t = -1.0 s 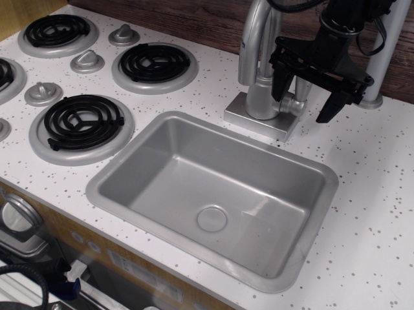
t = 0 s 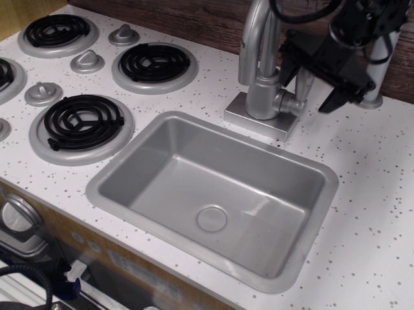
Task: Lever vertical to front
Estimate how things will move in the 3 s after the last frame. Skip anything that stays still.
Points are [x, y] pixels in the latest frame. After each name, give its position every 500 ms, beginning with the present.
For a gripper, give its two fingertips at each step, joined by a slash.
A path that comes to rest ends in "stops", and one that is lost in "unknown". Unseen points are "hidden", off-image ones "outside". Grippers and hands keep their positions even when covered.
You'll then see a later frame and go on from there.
silver faucet lever: [302, 87] [302, 87] [302, 87] [299, 92] [292, 108] [290, 116] [289, 117]
black robot gripper: [283, 85]/[322, 111] [294, 69]/[328, 92] [292, 76]/[314, 89] [285, 88]/[309, 100] [274, 120]/[297, 129] [269, 135]/[300, 147] [265, 142]/[310, 160]

